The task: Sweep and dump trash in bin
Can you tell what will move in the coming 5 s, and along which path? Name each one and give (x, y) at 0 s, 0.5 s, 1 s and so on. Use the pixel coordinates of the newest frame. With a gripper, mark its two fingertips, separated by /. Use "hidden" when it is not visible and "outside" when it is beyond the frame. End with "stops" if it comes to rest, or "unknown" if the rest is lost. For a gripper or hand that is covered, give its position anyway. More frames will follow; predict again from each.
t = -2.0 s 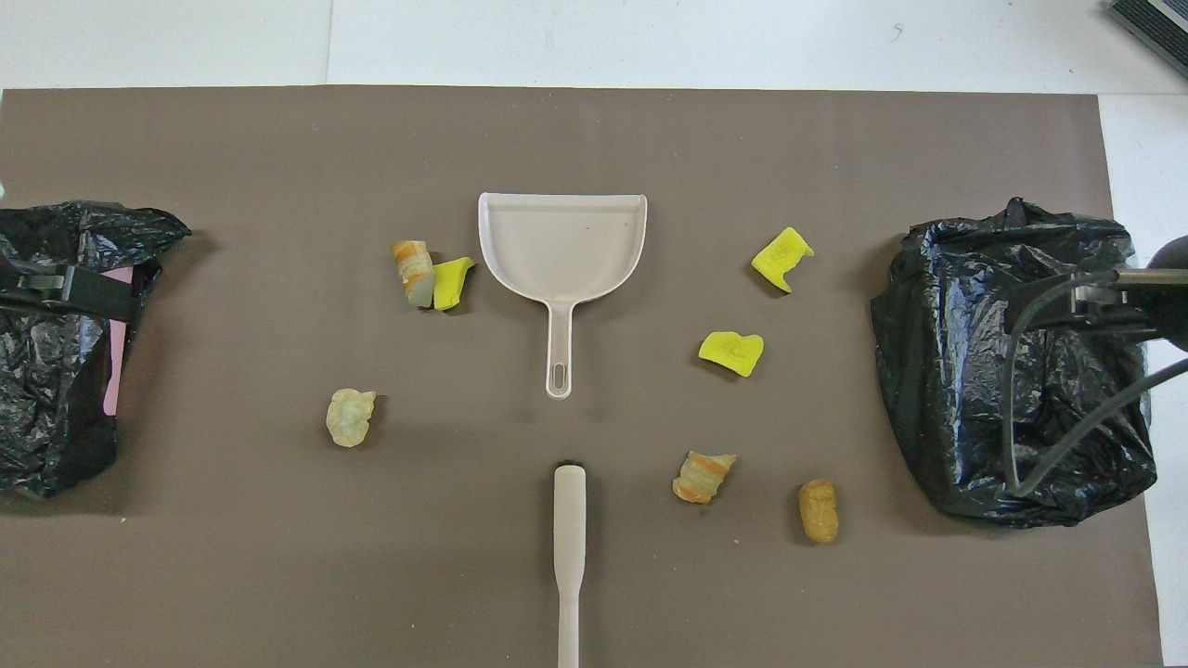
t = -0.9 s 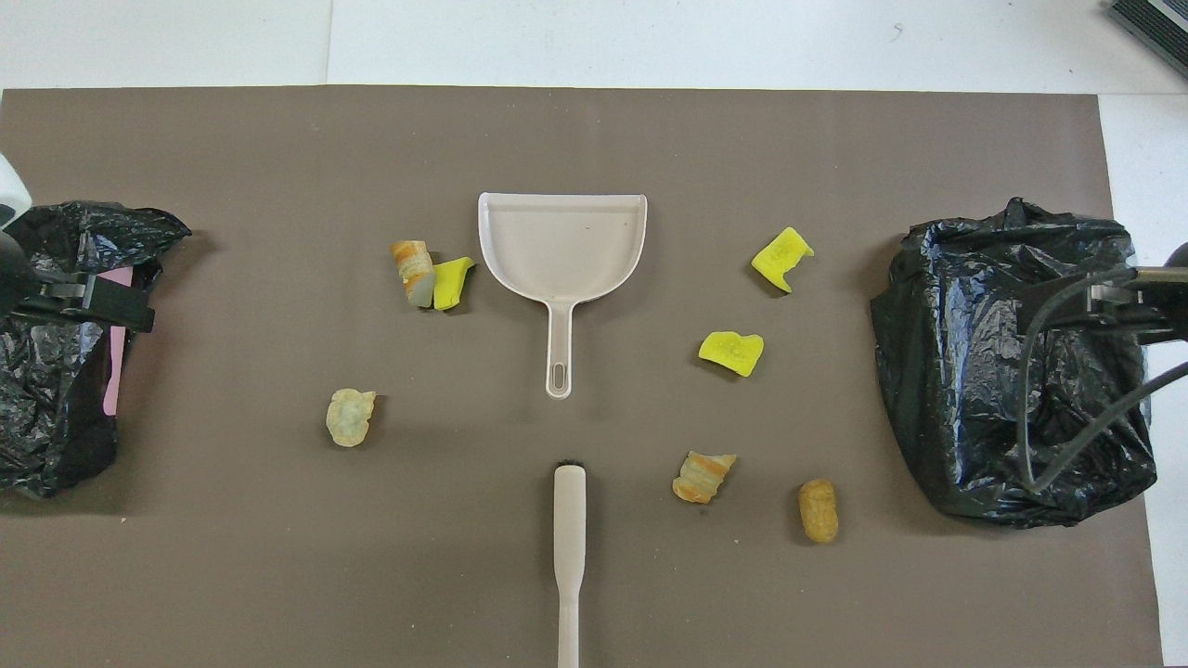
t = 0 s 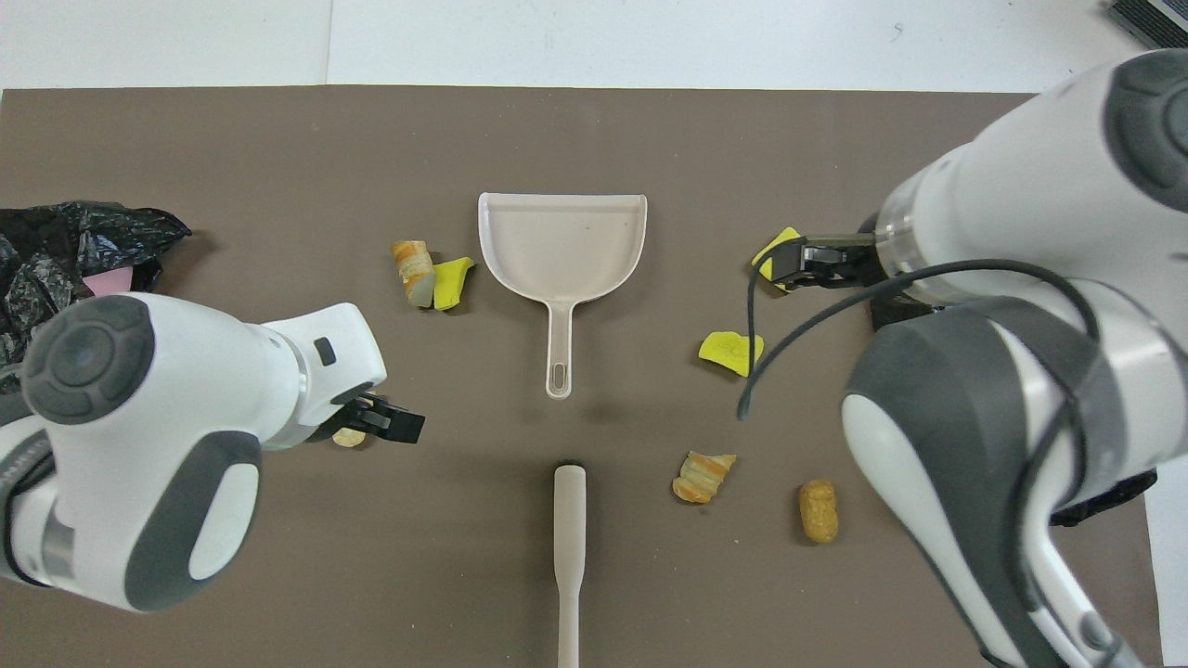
beige dustpan: (562, 265) (562, 265) (562, 265) (562, 265) (564, 263) (568, 256) (585, 208) (578, 216) (576, 263) (593, 308) (591, 319)
beige hand brush: (570, 566) (570, 566) (570, 566) (570, 566) (569, 566) (568, 566) (577, 569) (518, 505) (431, 471) (352, 472) (325, 475)
robot's left gripper: (405, 417)/(331, 392) (519, 492)/(446, 466) (581, 566)/(511, 541) (602, 619)/(534, 594) (600, 625)/(532, 602) (595, 627)/(543, 611) (579, 621)/(554, 614) (524, 547)/(504, 545) (449, 496)/(427, 498) (371, 496)/(350, 505) (355, 508)/(335, 519)
robot's right gripper: (895, 284)/(799, 279) (710, 298)/(631, 290) (619, 334)/(547, 330) (597, 345)/(536, 343) (578, 335)/(541, 334) (576, 327)/(553, 326) (611, 285)/(587, 288) (644, 275)/(625, 289) (659, 281)/(652, 303) (686, 297)/(686, 320) (671, 298)/(672, 321)

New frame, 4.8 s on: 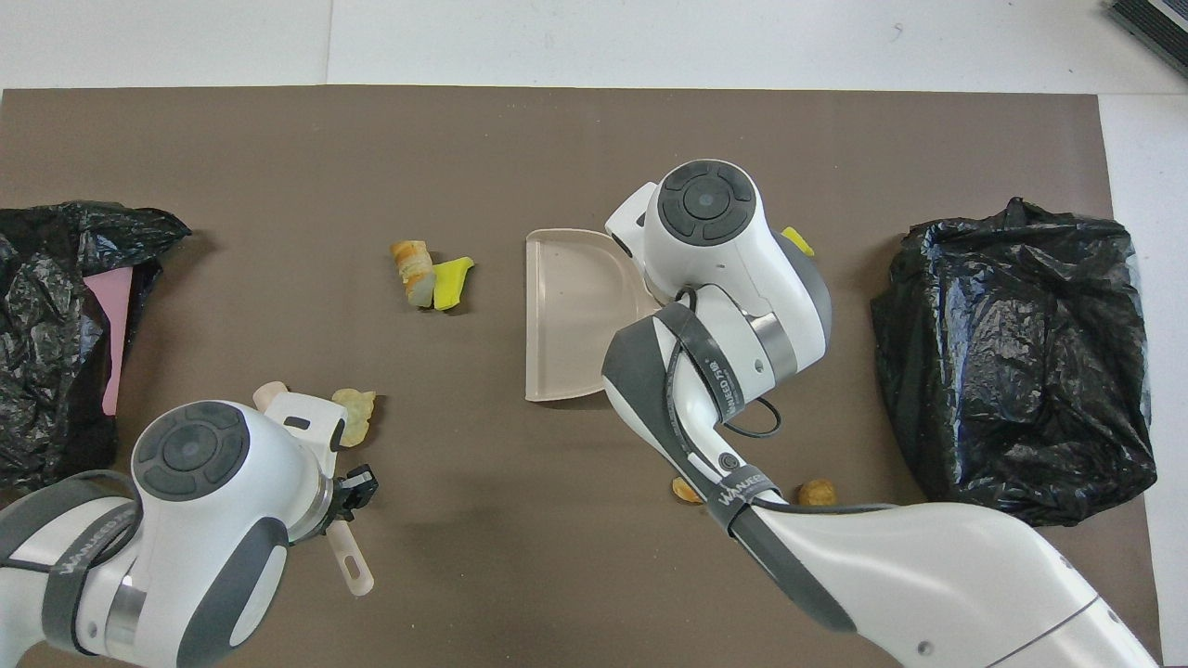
beige dustpan: (598, 315) (576, 328) (570, 332) (570, 332) (570, 332) (570, 332) (570, 332) (570, 333) (570, 334) (580, 327) (657, 300)
beige hand brush: (314, 486) (350, 451) (358, 382) (380, 350) (478, 386) (444, 363) (413, 377) (450, 441) (503, 460) (479, 431) (477, 449)
striped bread roll: (414, 271) (414, 271) (414, 271) (418, 271) (534, 311) (552, 320) (561, 325) (561, 326) (562, 327) (569, 316) (643, 287)
small yellow sponge scrap: (451, 282) (451, 282) (451, 282) (453, 282) (580, 321) (592, 327) (596, 330) (596, 331) (597, 332) (608, 324) (687, 301)
pale pastry piece: (351, 416) (376, 396) (408, 350) (426, 354) (505, 393) (509, 396) (509, 397) (510, 396) (540, 391) (568, 381) (645, 358)
robot's left gripper: (347, 511)/(327, 523) (381, 476)/(362, 485) (383, 412)/(364, 417) (398, 385)/(380, 386) (485, 424)/(466, 420) (487, 406)/(467, 404) (429, 406)/(409, 410) (474, 482)/(455, 489) (539, 498)/(519, 499) (495, 462)/(476, 464) (485, 468)/(465, 472)
robot's right gripper: (679, 296)/(679, 319) (659, 300)/(662, 322) (654, 302)/(658, 325) (653, 303)/(657, 325) (654, 303)/(657, 326) (654, 303)/(657, 326) (654, 303)/(657, 326) (654, 305)/(658, 327) (654, 306)/(658, 328) (660, 301)/(663, 323) (734, 259)/(738, 283)

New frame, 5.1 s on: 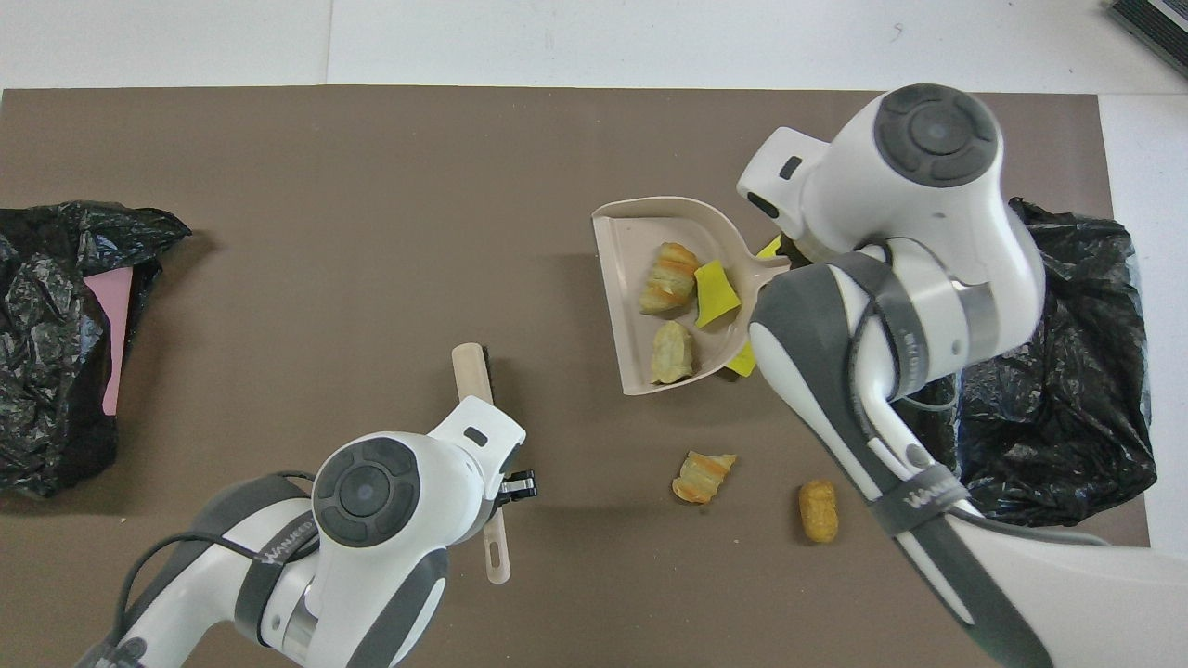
beige dustpan: (683, 291) (833, 302) (1026, 326) (1096, 337) (1081, 354) (1108, 361) (1139, 357) (1130, 349) (977, 273) (793, 225) (624, 195)
beige hand brush: (483, 460) (527, 532) (534, 554) stops
striped bread roll: (668, 278) (809, 288) (999, 309) (1072, 321) (1031, 340) (981, 362) stops
small yellow sponge scrap: (715, 293) (861, 302) (1054, 320) (1130, 328) (1088, 348) (1020, 386) (1012, 376) stops
pale pastry piece: (672, 351) (817, 365) (1017, 386) (1094, 395) (1058, 409) (986, 435) stops
robot's left gripper: (502, 487)/(482, 491) (552, 585)/(531, 588) (558, 589)/(526, 595) (523, 485)/(453, 503) (458, 379)/(388, 388) (363, 311)/(286, 312) (262, 297)/(174, 294) (187, 325)/(85, 320) (166, 317)/(61, 314) (119, 316)/(14, 320) (123, 320)/(17, 322)
robot's right gripper: (777, 255)/(781, 280) (1004, 258)/(1012, 284) (1186, 272)/outside outside outside outside outside (1137, 244)/(1137, 277) (889, 242)/(873, 267) (714, 259)/(691, 271) (590, 292)/(566, 293)

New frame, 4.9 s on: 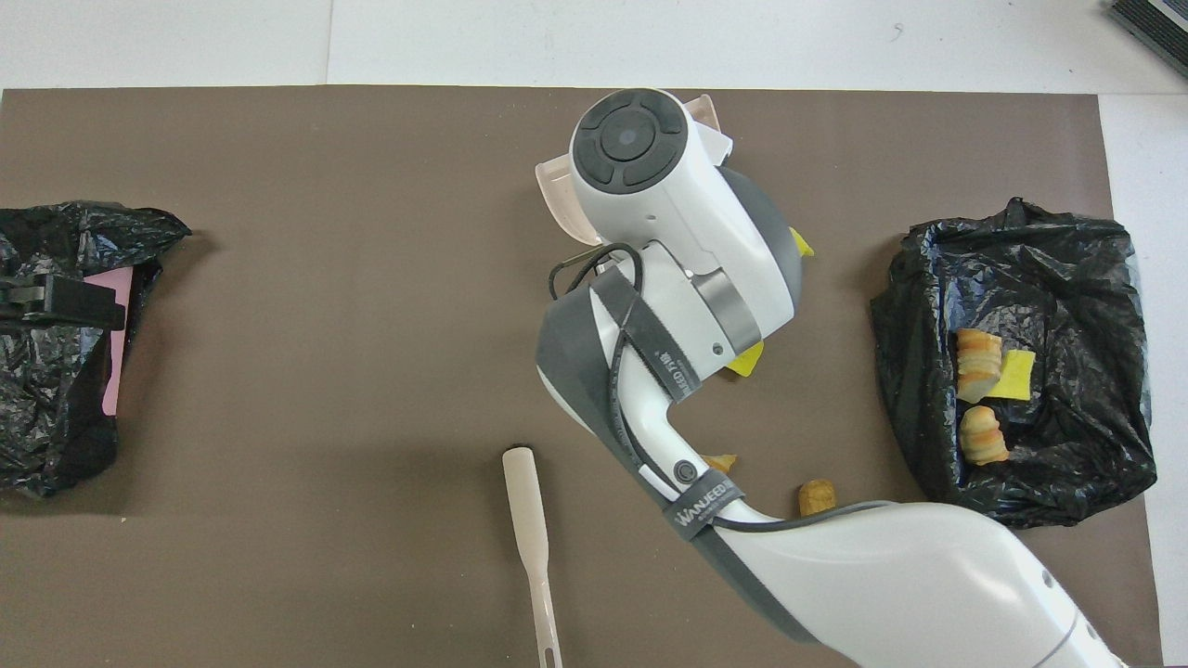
beige dustpan: (640, 186) (539, 241) (531, 259) stops
robot's left gripper: (120, 318)/(15, 321) (102, 320)/outside (117, 314)/(11, 311) (140, 320)/(36, 313) (143, 329)/(39, 322) (172, 326)/(71, 316) (295, 310)/(206, 293) (405, 300)/(325, 284) (482, 288)/(407, 276) (550, 300)/(478, 288) (563, 326)/(494, 315)
robot's right gripper: (609, 287)/(585, 290) (552, 313)/(528, 314) (540, 324)/(517, 324) (546, 314)/(516, 313) (578, 305)/(503, 296) (617, 426)/(533, 424) (591, 537)/(509, 539) (573, 597)/(499, 604) (576, 607)/(504, 614) (559, 608)/(522, 613) (555, 612)/(535, 615)

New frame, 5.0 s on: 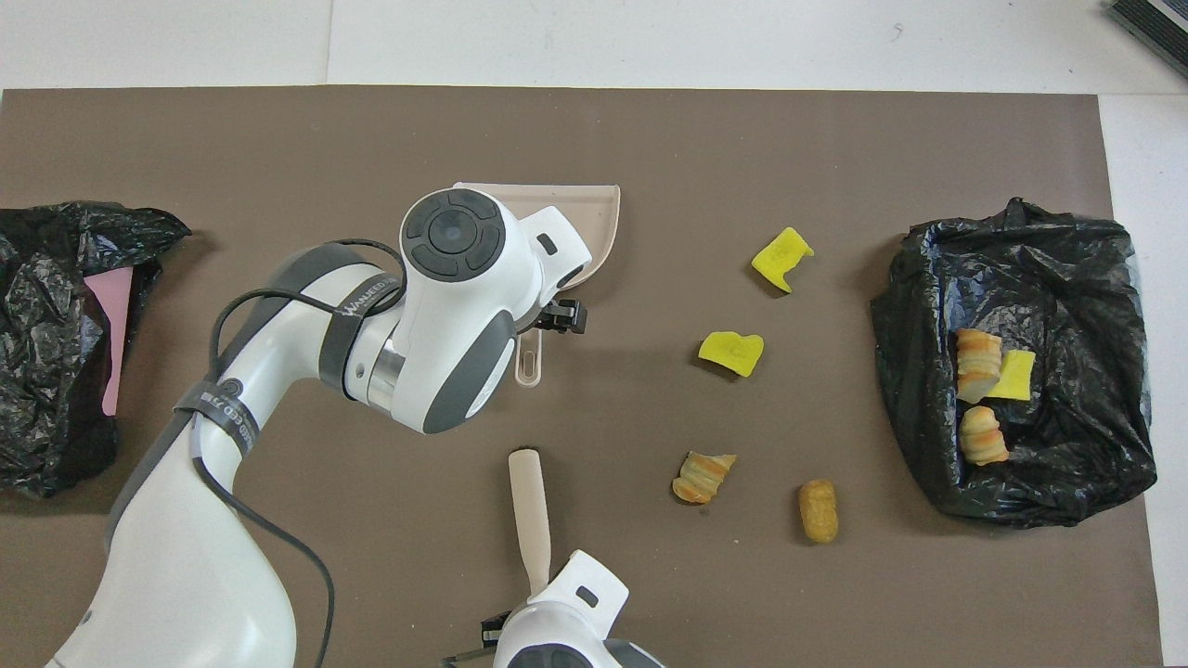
beige dustpan: (535, 256) (535, 256) (535, 243) (490, 214) (457, 205) (405, 203) (419, 240) (466, 370) (521, 410) (533, 414) (536, 410)
beige hand brush: (535, 555) (547, 551) (736, 553) (834, 553) (844, 569) (824, 569) (774, 547) (691, 488) (672, 479) (653, 491) (599, 514)
striped croissant piece: (702, 477) (702, 477) (702, 477) (702, 477) (702, 477) (702, 477) (699, 475) (664, 454) (659, 444) (639, 457) (609, 481)
brown nugget: (819, 510) (819, 510) (819, 510) (819, 510) (818, 510) (809, 505) (769, 478) (682, 415) (672, 406) (655, 405) (618, 393)
robot's left gripper: (563, 325)/(493, 314) (563, 345)/(520, 340) (537, 331)/(512, 328) (477, 301)/(452, 297) (356, 290)/(332, 277) (316, 292)/(300, 271) (318, 349)/(310, 325) (352, 406)/(348, 381) (415, 432)/(414, 406) (428, 432)/(427, 407) (433, 421)/(432, 396)
robot's right gripper: (554, 612)/(535, 615) (625, 611)/(604, 612) (726, 624)/(705, 617) (825, 613)/(804, 602) (844, 638)/(824, 628) (783, 610)/(765, 599) (715, 551)/(697, 541) (677, 535)/(660, 524) (658, 525)/(641, 514) (619, 562)/(600, 554) (555, 561)/(535, 555)

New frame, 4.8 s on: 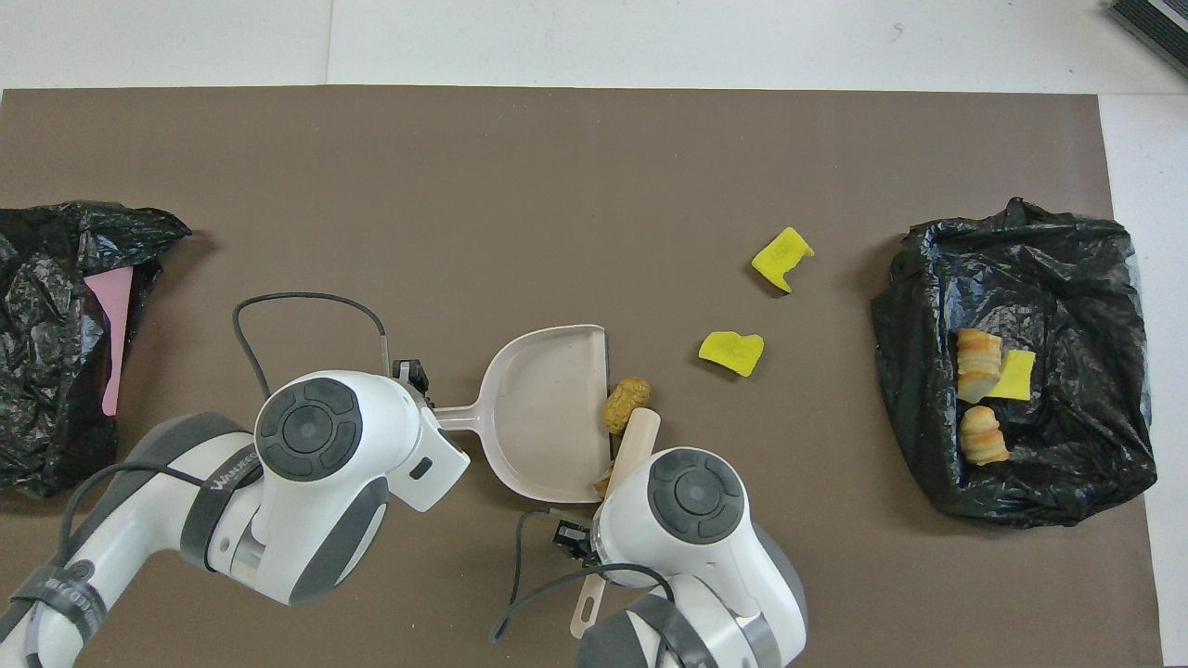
beige dustpan: (535, 414) (540, 403) (536, 390) (534, 379) (537, 377) (544, 381) (553, 386) (553, 384) (537, 375) (508, 354) (427, 310)
beige hand brush: (616, 518) (559, 505) (702, 406) (814, 331) (841, 314) (781, 349) (686, 404) hidden hidden (625, 456) (591, 515)
striped croissant piece: (609, 481) hidden (583, 445) (584, 440) (589, 438) (597, 442) (606, 445) (585, 447) (565, 439) (536, 419) (453, 380)
brown nugget: (626, 405) (600, 368) (588, 352) (579, 340) (578, 338) (581, 343) (581, 350) (528, 373) (507, 363) (479, 339) (395, 294)
notched yellow sponge scrap: (781, 258) (781, 258) (781, 258) (781, 258) (779, 259) (728, 285) (634, 334) (568, 370) (554, 360) (531, 336) (448, 291)
rounded yellow sponge scrap: (731, 351) (731, 351) (731, 351) (731, 351) (731, 351) (701, 364) (643, 390) (577, 415) (567, 406) (545, 383) (465, 343)
robot's left gripper: (430, 425)/(429, 401) (431, 416)/(430, 392) (431, 416)/(427, 392) (431, 419)/(425, 395) (433, 425)/(426, 402) (453, 441)/(445, 418) (456, 443)/(448, 420) (458, 441)/(450, 417) (439, 424)/(433, 400) (374, 374)/(368, 350) (261, 329)/(256, 302)
robot's right gripper: (567, 568)/(548, 562) (585, 535)/(564, 531) (722, 432)/(702, 431) (843, 373)/(823, 376) (874, 343)/(854, 347) (817, 386)/(798, 390) (721, 442)/(703, 447) (656, 480)/(637, 486) (664, 478)/(644, 484) (650, 531)/(628, 532) (581, 628)/(560, 628)

